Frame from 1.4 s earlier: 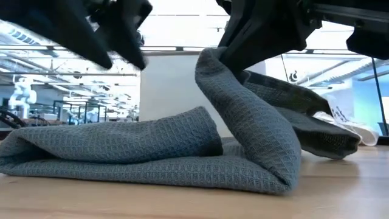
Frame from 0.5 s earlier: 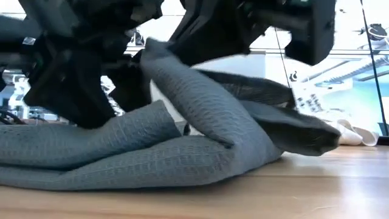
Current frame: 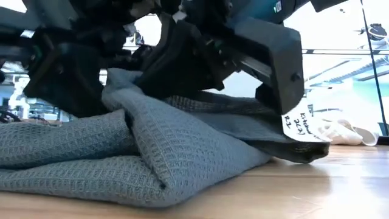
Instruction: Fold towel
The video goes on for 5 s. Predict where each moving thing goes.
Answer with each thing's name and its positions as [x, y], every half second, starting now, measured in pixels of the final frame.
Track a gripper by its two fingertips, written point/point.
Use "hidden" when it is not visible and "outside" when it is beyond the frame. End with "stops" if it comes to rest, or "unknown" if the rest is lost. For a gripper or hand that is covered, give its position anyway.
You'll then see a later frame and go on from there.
gray waffle-weave towel: [164, 146] [180, 145] [197, 144] [213, 143] [176, 128] [174, 127] [179, 147] [181, 155] [175, 156] [168, 154] [168, 153]
robot's left gripper: [159, 130]/[133, 142] [101, 120]/[75, 130] [85, 150]/[56, 161] [136, 139]/[117, 148] [139, 141]/[122, 150] [137, 144]/[120, 153] [140, 142]/[123, 150] [134, 145]/[116, 154] stops
robot's right gripper: [130, 97]/[130, 97] [143, 110]/[143, 110] [158, 121]/[158, 121] [176, 70]/[176, 70] [134, 70]/[134, 70] [131, 71]/[130, 68] [145, 56]/[142, 27] [318, 75]/[279, 53] [378, 152]/[324, 117] [285, 132]/[275, 119] [299, 95]/[283, 86]

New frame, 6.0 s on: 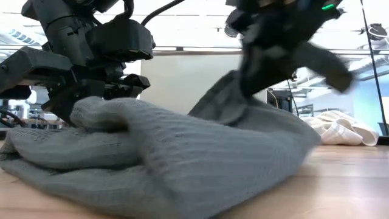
gray waffle-weave towel: [170, 152] [170, 148] [171, 146] [171, 146] [173, 146] [180, 148] [187, 151] [198, 151] [213, 147] [220, 147] [212, 147]
robot's left gripper: [133, 146]/[113, 154] [132, 146]/[110, 154] [129, 146]/[106, 154] [128, 144]/[103, 153] [118, 137]/[90, 146] [127, 138]/[104, 145] [131, 149]/[110, 159] [142, 147]/[123, 156] [151, 145]/[134, 153] [156, 143]/[140, 151] [157, 142]/[142, 150]
robot's right gripper: [234, 99]/[234, 99] [206, 120]/[205, 118] [188, 109]/[189, 101] [181, 102]/[183, 95] [198, 81]/[195, 85] [148, 63]/[153, 74] [118, 111]/[130, 110] [143, 138]/[147, 135] [131, 110]/[131, 110] [156, 111]/[158, 103] [177, 149]/[176, 137]

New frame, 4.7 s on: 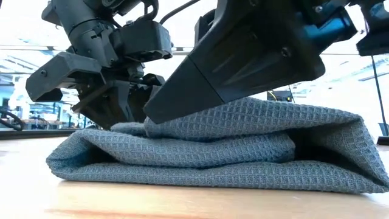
gray waffle-weave towel: [220, 148] [207, 146] [189, 136] [204, 151] [205, 150] [200, 151] [193, 155] [187, 159] [178, 153] [165, 137] [198, 111]
robot's left gripper: [156, 143]/[140, 151] [157, 142]/[141, 150] [161, 140]/[146, 147] [162, 139]/[148, 147] [153, 140]/[138, 150] [185, 81]/[168, 83] [212, 71]/[197, 66] [201, 157]/[185, 174] [205, 157]/[191, 172] [206, 158]/[192, 172] [191, 72]/[178, 74]
robot's right gripper: [157, 114]/[159, 104] [155, 124]/[155, 123] [121, 116]/[121, 115] [107, 58]/[113, 65] [271, 64]/[205, 70] outside/[331, 30] outside/[239, 148] outside/[274, 118] [336, 218]/[255, 149] [233, 158]/[231, 155] [278, 93]/[278, 93]

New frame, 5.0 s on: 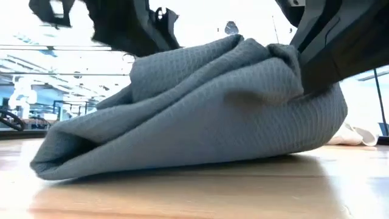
gray waffle-weave towel: [198, 111] [198, 105] [199, 100] [201, 88] [207, 51] [212, 18] [207, 13] [208, 46] [207, 74] hidden hidden
robot's left gripper: [191, 72]/[178, 74] [179, 88]/[139, 88] [191, 113]/[166, 126] [185, 110]/[181, 119] [186, 27]/[186, 28] outside outside [192, 27]/[192, 28] [188, 52]/[188, 52] [191, 72]/[190, 73] [190, 75]/[189, 76]
robot's right gripper: [278, 93]/[278, 93] [250, 94]/[250, 94] [229, 89]/[229, 89] [218, 47]/[218, 47] outside outside outside [222, 9]/[222, 9] [221, 47]/[221, 46] [229, 66]/[228, 66] [231, 62]/[228, 64]

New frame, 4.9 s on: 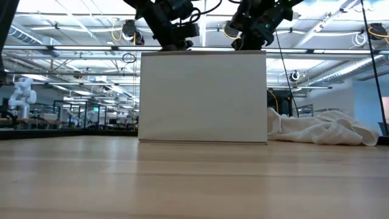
robot's left gripper: [189, 76]/[188, 77] [196, 65]/[195, 66] [191, 67]/[187, 69] [189, 53]/[185, 55] [193, 15]/[190, 14] outside [196, 11]/[186, 3] [197, 51]/[186, 48] [196, 80]/[190, 81] [193, 90]/[192, 93] [199, 81]/[196, 82]
robot's right gripper: [232, 63]/[229, 64] [230, 62]/[227, 63] [227, 59]/[224, 61] [225, 53]/[222, 56] [225, 52]/[222, 55] [242, 29]/[238, 34] [288, 17]/[281, 28] [298, 17]/[290, 29] [285, 54]/[276, 65] [265, 80]/[261, 83] [271, 61]/[265, 66]

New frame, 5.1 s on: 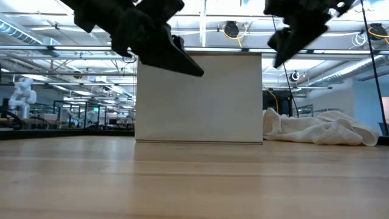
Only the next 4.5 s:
cream checked towel: [319, 128] [319, 128] [319, 128] [319, 128] [319, 127] [320, 117] [325, 96] [340, 103] [348, 110] [346, 115]
robot's left gripper: [201, 74]/[198, 74] [202, 60]/[197, 56] [205, 63]/[199, 59] [204, 68]/[198, 65] [202, 70]/[197, 67] [200, 73]/[194, 71] [202, 78]/[197, 80] [223, 98]/[219, 104] [248, 102]/[251, 111] [252, 127]/[254, 140]
robot's right gripper: [281, 62]/[274, 67] [342, 112]/[332, 111] [324, 122]/[320, 119] [319, 138]/[318, 132] [327, 145]/[327, 145] [320, 106]/[320, 106] [343, 25]/[343, 25] outside outside outside

